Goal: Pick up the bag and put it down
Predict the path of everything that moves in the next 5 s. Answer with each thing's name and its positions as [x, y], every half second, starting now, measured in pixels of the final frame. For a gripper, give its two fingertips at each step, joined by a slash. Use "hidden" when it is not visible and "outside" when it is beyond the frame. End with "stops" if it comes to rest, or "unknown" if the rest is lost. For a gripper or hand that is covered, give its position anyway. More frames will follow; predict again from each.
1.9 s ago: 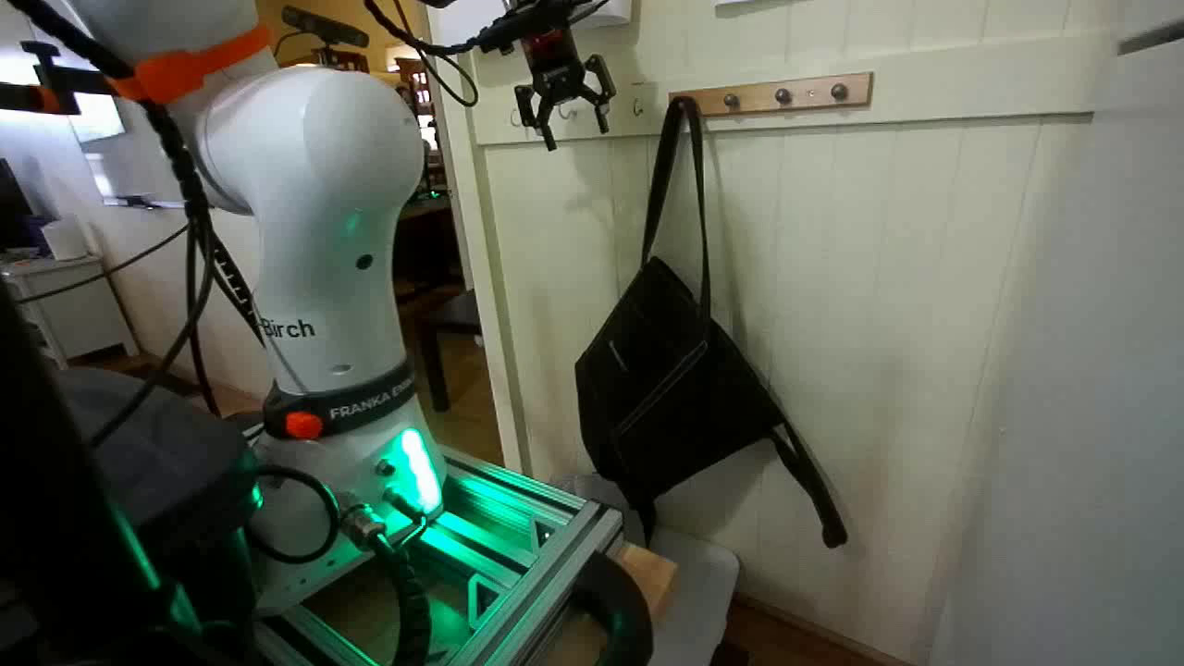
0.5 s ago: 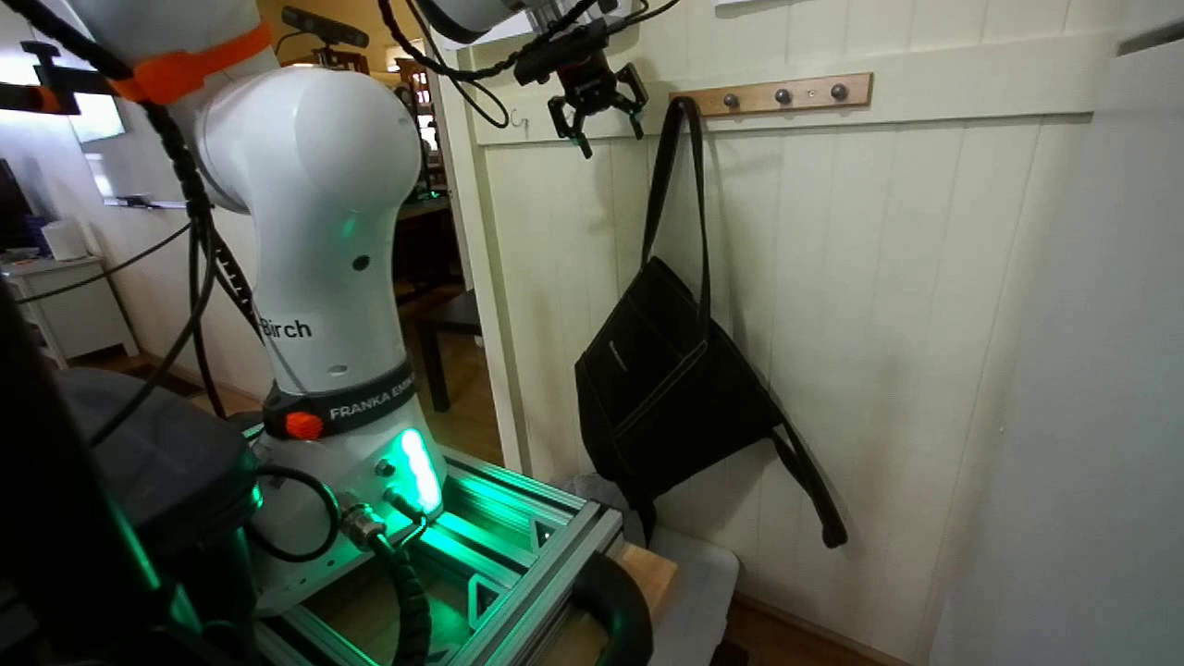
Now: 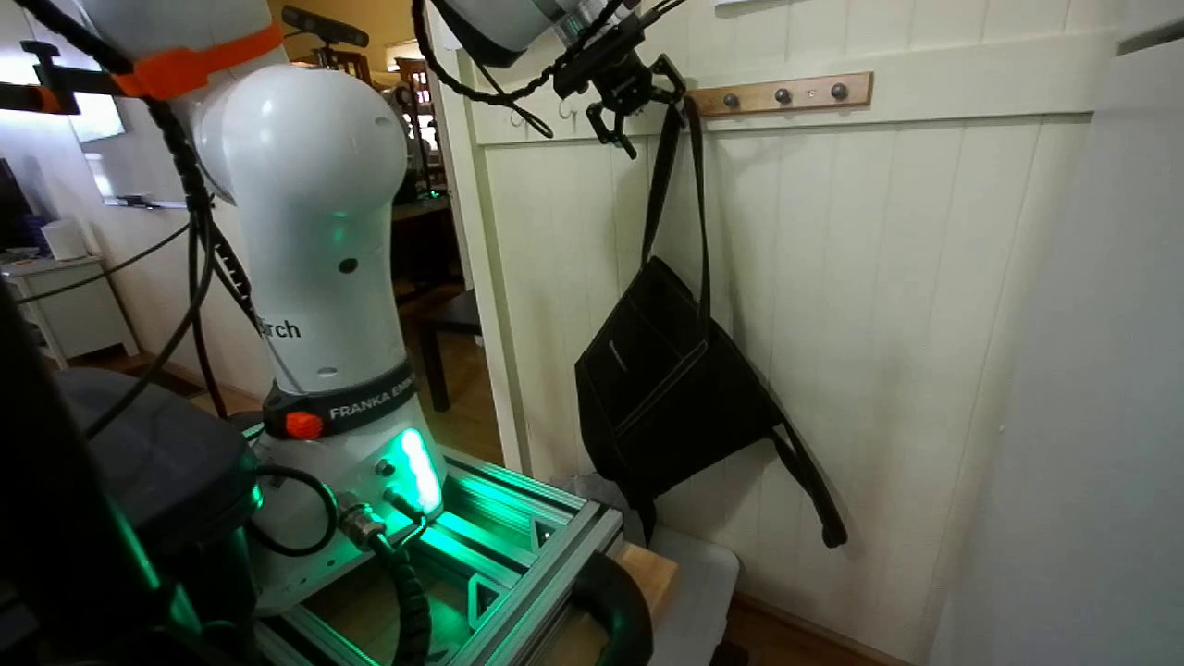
black shoulder bag: [675, 381] [675, 381] [675, 381] [675, 381] [675, 381] [675, 381] [675, 381] [675, 382] [679, 389] [671, 397] [655, 405]
gripper: [683, 126]/[637, 155] [686, 125]/[640, 156] [702, 125]/[657, 155] [715, 141]/[669, 166] [712, 149]/[678, 166] [703, 157]/[694, 162] [703, 159]/[700, 161] [701, 151]/[698, 153] [697, 127]/[694, 129] [689, 124]/[686, 126] [664, 146]/[660, 148]

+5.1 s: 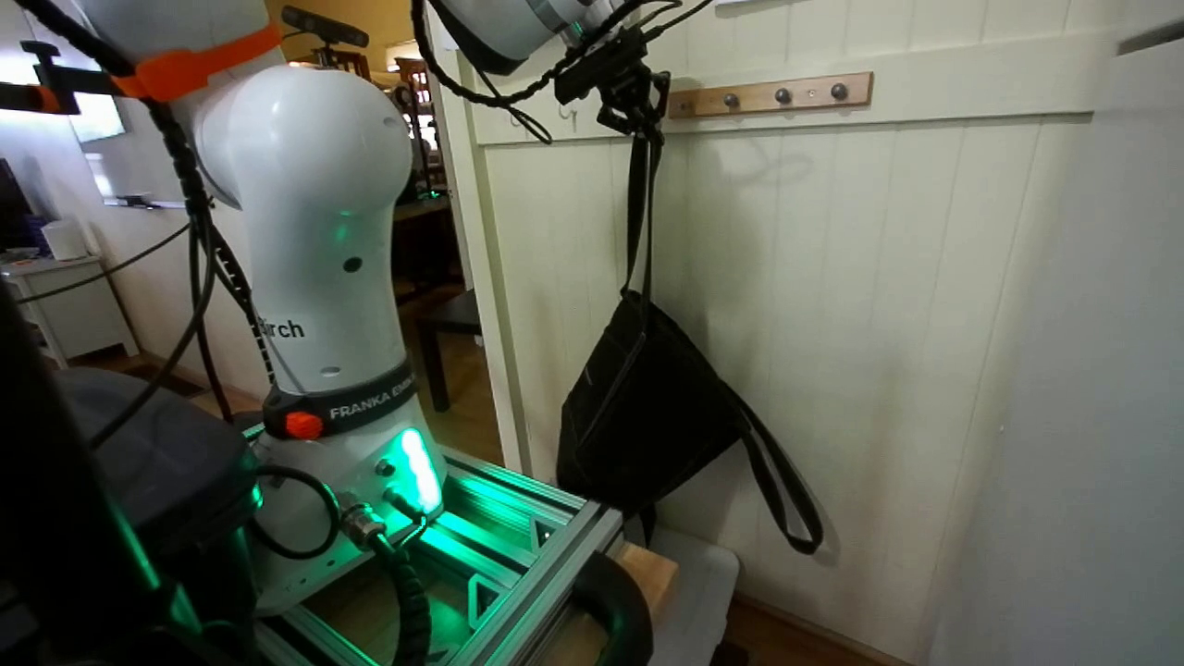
black shoulder bag: [651, 407] [647, 420] [642, 430] [637, 437] [632, 444] [633, 456] [674, 523] [733, 617] [738, 627] stops
gripper: [661, 142]/[658, 144] [638, 168]/[635, 169] [620, 181]/[617, 183] [589, 212]/[586, 214] [610, 226]/[607, 227] [599, 230]/[596, 232] [605, 222]/[580, 234] [614, 210]/[573, 229] [639, 206]/[596, 223] [644, 215]/[599, 228] [631, 222]/[582, 231]

